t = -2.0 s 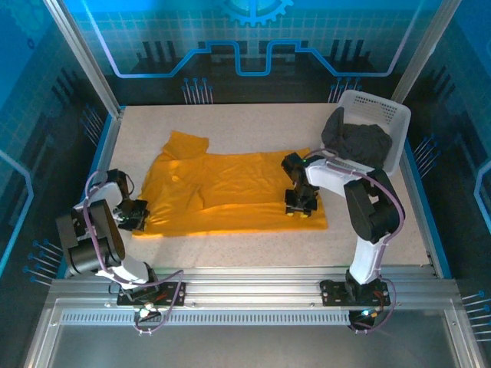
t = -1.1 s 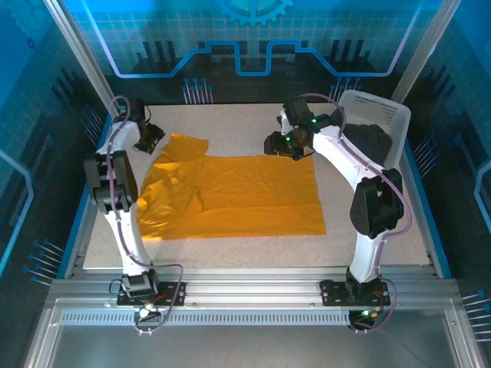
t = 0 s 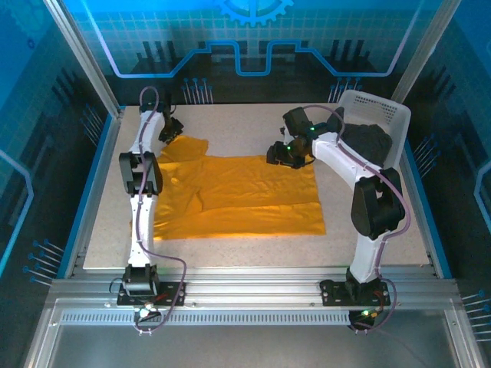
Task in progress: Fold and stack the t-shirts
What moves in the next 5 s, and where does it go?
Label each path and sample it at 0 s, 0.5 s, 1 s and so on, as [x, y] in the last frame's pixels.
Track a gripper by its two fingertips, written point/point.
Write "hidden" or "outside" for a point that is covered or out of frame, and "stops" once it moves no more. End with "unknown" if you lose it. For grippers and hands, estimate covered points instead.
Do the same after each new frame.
orange t-shirt: [229, 194] [229, 194] [229, 194] [229, 193] [229, 193] [229, 193] [232, 194] [236, 195] [239, 199] [239, 203] [239, 204]
white plastic laundry basket: [367, 132] [368, 132] [380, 135] [384, 136] stops
dark gray t-shirt: [356, 140] [357, 141] [370, 144] [374, 145] stops
robot's left gripper: [168, 139]/[173, 135] [171, 138]/[171, 138] [174, 129]/[174, 129] [174, 128]/[175, 128] [176, 126]/[176, 126] [177, 125]/[177, 125] [184, 117]/[184, 117] [176, 132]/[176, 131] [160, 182]/[160, 182] [153, 209]/[153, 209] [154, 220]/[154, 219]
robot's right gripper: [272, 157]/[284, 161] [282, 149]/[294, 152] [321, 149]/[331, 152] [309, 143]/[321, 146] [304, 151]/[313, 153] [309, 149]/[310, 149] [320, 147]/[320, 147] [320, 141]/[320, 141] [324, 167]/[325, 167] [332, 183]/[333, 183] [331, 188]/[338, 189]

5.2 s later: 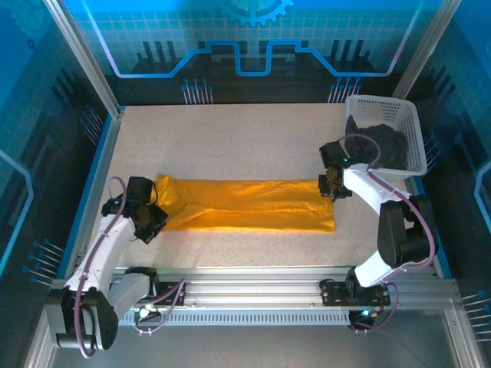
orange t-shirt: [239, 205] [239, 205] [238, 206] [237, 206] [237, 203] [233, 190] stops
robot's left gripper: [156, 225]/[156, 225] [152, 223]/[161, 215] [147, 185]/[154, 174] [154, 177]/[158, 173] [145, 172]/[146, 172] [137, 166]/[145, 158] [179, 179]/[188, 172] [185, 190]/[193, 186] [205, 204]/[212, 201] [184, 194]/[191, 189] [157, 199]/[162, 195]
robot's right gripper: [330, 189]/[338, 190] [324, 191]/[329, 192] [315, 189]/[320, 190] [314, 189]/[319, 190] [314, 185]/[319, 186] [305, 167]/[311, 167] [268, 156]/[281, 159] [256, 164]/[268, 167] [256, 164]/[268, 167] [261, 171]/[270, 173] [265, 185]/[275, 188]

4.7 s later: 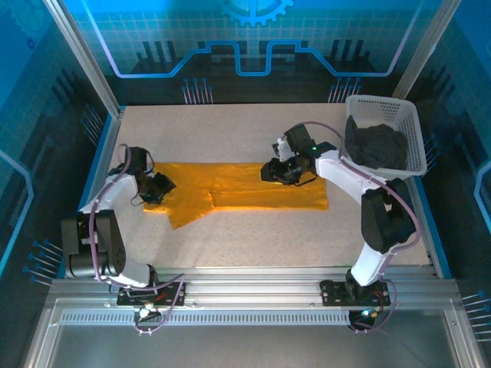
orange t-shirt: [232, 188] [232, 188] [232, 188] [233, 188] [234, 187] [234, 186] [234, 186] [233, 183] [236, 183] [249, 180] [259, 178]
robot's left gripper: [164, 193]/[170, 188] [155, 200]/[161, 196] [158, 205]/[163, 201] [163, 200]/[163, 200] [157, 175]/[157, 175] [153, 179]/[155, 178] [154, 178]/[157, 176] [164, 172]/[167, 170] [182, 177]/[185, 175] [223, 140]/[226, 138] [242, 130]/[251, 123]
robot's right gripper: [263, 175]/[271, 178] [266, 187]/[276, 190] [265, 187]/[275, 190] [265, 187]/[275, 190] [266, 187]/[276, 191] [269, 188]/[278, 192] [280, 180]/[289, 183] [294, 173]/[301, 175] [308, 177]/[313, 177] [296, 217]/[302, 217] [270, 219]/[279, 223]

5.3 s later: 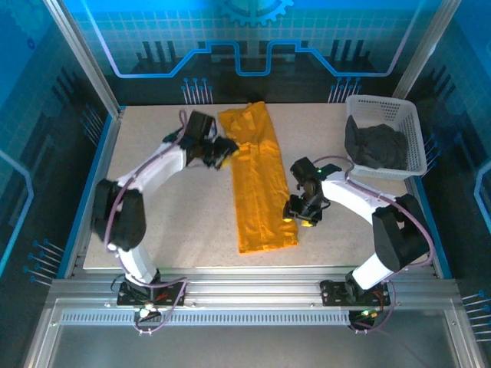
orange t-shirt: [259, 179] [260, 179] [260, 179] [257, 179] [253, 178] [251, 155] [251, 150] [251, 150] [251, 150] [252, 153] [252, 172]
robot's left gripper: [227, 158]/[236, 151] [236, 246]/[247, 239] [247, 246]/[248, 246] [239, 251]/[239, 251] [233, 226]/[233, 226] [230, 159]/[230, 159] [234, 144]/[234, 143] [223, 169]/[230, 159] [230, 195]/[234, 188] [232, 190]/[232, 189] [230, 216]/[230, 216]
robot's right gripper: [289, 216]/[302, 221] [287, 232]/[299, 234] [292, 240]/[304, 242] [294, 243]/[295, 243] [280, 220]/[280, 220] [274, 156]/[274, 156] [272, 145]/[274, 146] [285, 153]/[296, 160] [276, 180]/[285, 188] [278, 185]/[278, 185] [280, 211]/[280, 211]

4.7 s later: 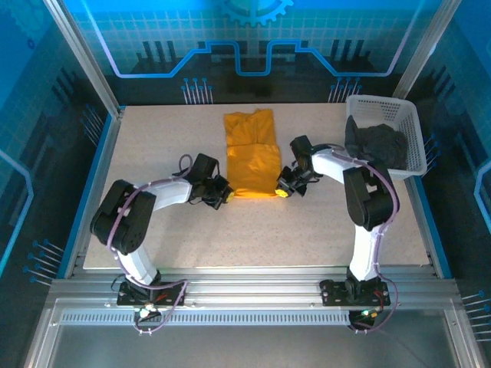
orange t-shirt: [252, 154] [252, 181] [253, 176] [252, 172] [251, 170] [250, 170] [212, 151] [187, 142] [167, 137] [151, 133] [151, 133]
robot's left gripper: [230, 192]/[230, 192] [230, 215]/[230, 215] [229, 174]/[229, 174] [227, 141]/[227, 140] [236, 169]/[244, 157] [260, 189]/[264, 175] [232, 166]/[232, 165] [164, 138]/[165, 138] [151, 147]/[157, 139] [157, 144]/[173, 124] [121, 188]/[147, 170]
robot's right gripper: [280, 191]/[280, 191] [282, 210]/[283, 211] [281, 174]/[281, 174] [267, 138]/[274, 143] [282, 147]/[295, 157] [286, 157]/[297, 168] [290, 157]/[300, 168] [286, 158]/[297, 168] [279, 150]/[290, 160] [277, 124]/[294, 137] [311, 141]/[337, 151]

